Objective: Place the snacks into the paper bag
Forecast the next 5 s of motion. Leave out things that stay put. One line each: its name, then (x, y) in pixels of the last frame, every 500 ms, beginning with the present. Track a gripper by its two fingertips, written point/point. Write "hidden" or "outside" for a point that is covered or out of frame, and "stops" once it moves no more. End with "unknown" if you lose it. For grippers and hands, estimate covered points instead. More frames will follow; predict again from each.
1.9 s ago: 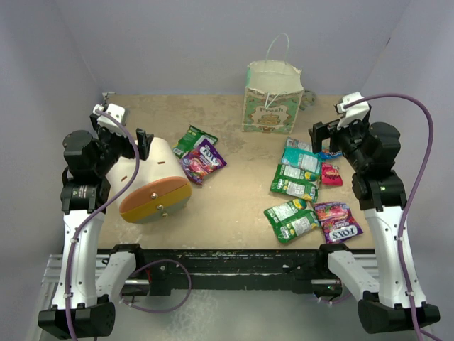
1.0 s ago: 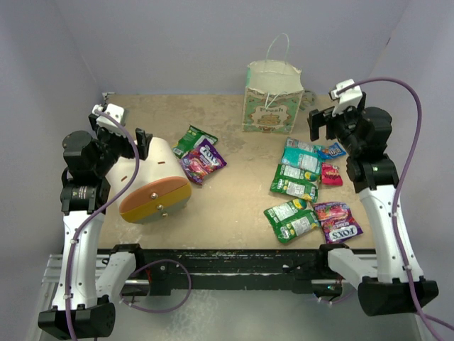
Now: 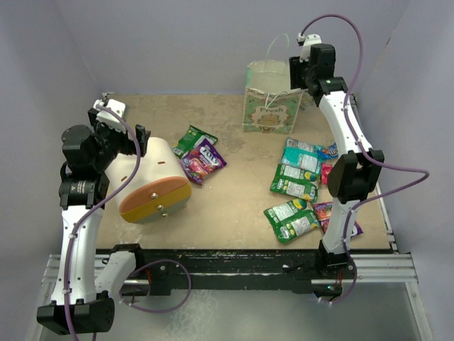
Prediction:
green printed paper bag: (272, 96) (272, 96) (268, 102) (265, 108) (254, 113) (249, 119) (254, 120) (257, 120) stops
robot's left gripper: (121, 120)/(149, 131) (125, 122)/(153, 134) (134, 127)/(159, 142) (146, 126)/(168, 143) (153, 127)/(174, 145) (153, 127)/(174, 145) (154, 127)/(175, 145) (154, 127)/(175, 146) (156, 131)/(176, 149) (154, 131)/(175, 150) (151, 130)/(173, 148)
robot's right gripper: (293, 79)/(308, 76) (297, 83)/(297, 83) (292, 89)/(292, 89) (278, 104)/(278, 104) (270, 108)/(270, 108) (271, 109)/(271, 109) (279, 110)/(279, 110) (282, 106)/(283, 106) (281, 106)/(300, 98) (300, 120)/(323, 112) (319, 152)/(342, 146)

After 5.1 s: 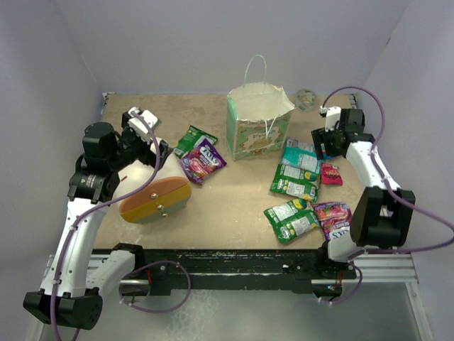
small blue snack packet: (331, 152) (331, 152) (334, 152) (337, 144) (325, 114) (306, 84) hidden hidden hidden hidden hidden
robot's right gripper: (317, 154)/(337, 148) (318, 152)/(330, 147) (322, 155)/(327, 153) (328, 148)/(328, 148) (332, 101)/(332, 100) (281, 86)/(282, 86) (257, 98)/(257, 98) (254, 111)/(255, 111) (252, 109)/(260, 106) (261, 99)/(275, 91) (316, 120)/(335, 115)

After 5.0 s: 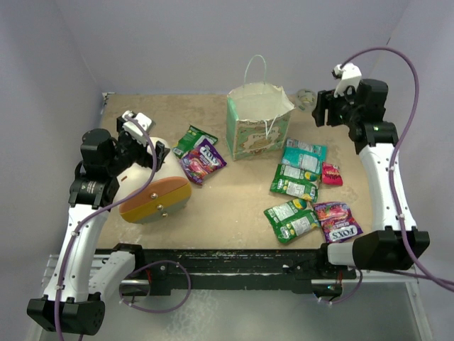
small red snack packet: (331, 174) (331, 174) (331, 174) (334, 175) (338, 172) (340, 168) (333, 146) (326, 123) (312, 98) (271, 90) (246, 101)
robot's right gripper: (311, 112)/(330, 107) (321, 161)/(339, 155) (322, 170)/(338, 163) (322, 179)/(337, 172) (329, 174)/(335, 171) (336, 168)/(336, 168) (338, 146)/(338, 146) (330, 131)/(330, 131) (318, 97)/(318, 97) (275, 86)/(275, 86) (252, 98)/(252, 98)

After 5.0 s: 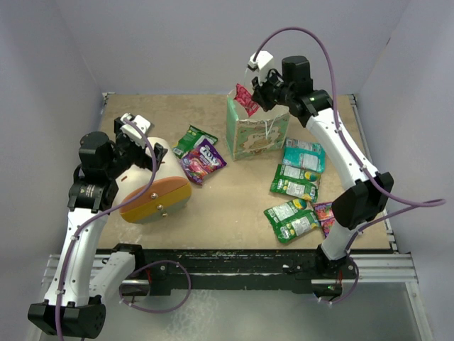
robot's right gripper: (253, 97)/(253, 97) (247, 107)/(247, 107) (246, 113)/(247, 112) (247, 109)/(257, 103) (280, 109)/(296, 100) (317, 140)/(332, 137) (315, 154)/(329, 153) (312, 159)/(325, 161) (311, 159)/(320, 161) (312, 160)/(313, 160) (317, 152)/(317, 152)

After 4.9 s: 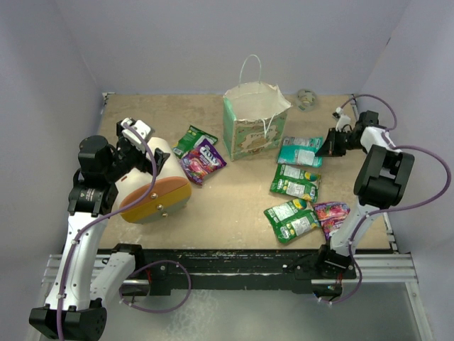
teal snack pouch: (301, 151) (314, 131) (327, 117) (320, 93) (280, 78) (257, 83) (256, 84) (253, 89) (249, 99) (246, 105) (245, 111)
robot's right gripper: (315, 155)/(315, 155) (326, 129)/(326, 129) (328, 115)/(328, 115) (324, 87)/(324, 87) (283, 62)/(283, 62) (259, 74)/(259, 74) (256, 75)/(256, 75) (252, 82)/(252, 82) (248, 95)/(248, 95) (243, 105)/(243, 105) (242, 111)/(242, 111)

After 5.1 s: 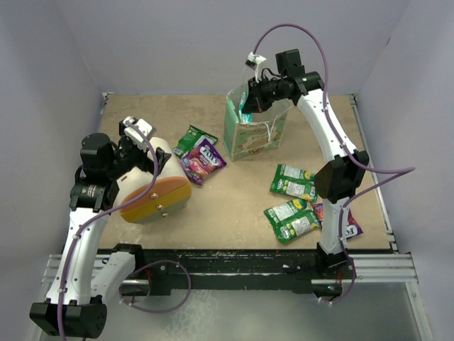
green printed paper bag: (255, 121) (255, 120) (255, 119) (257, 122) (270, 135) (270, 133) stops
teal snack pouch: (245, 112) (249, 113) (253, 114) (267, 124) (274, 137) (278, 135) stops
robot's left gripper: (148, 136)/(170, 153) (148, 136)/(171, 153) (148, 136)/(171, 153) (148, 136)/(170, 153) (150, 136)/(171, 154) (152, 134)/(173, 151) (152, 135)/(173, 152) (151, 134)/(173, 152) (153, 128)/(173, 147) (157, 126)/(176, 144) (160, 129)/(178, 147)
robot's right gripper: (242, 111)/(242, 111) (244, 113)/(244, 113) (249, 114)/(249, 114) (258, 112)/(263, 109) (265, 107)/(272, 103) (264, 115)/(272, 109) (259, 117)/(275, 106) (261, 106)/(279, 92) (275, 126)/(294, 111) (318, 161)/(341, 153) (338, 186)/(355, 181)

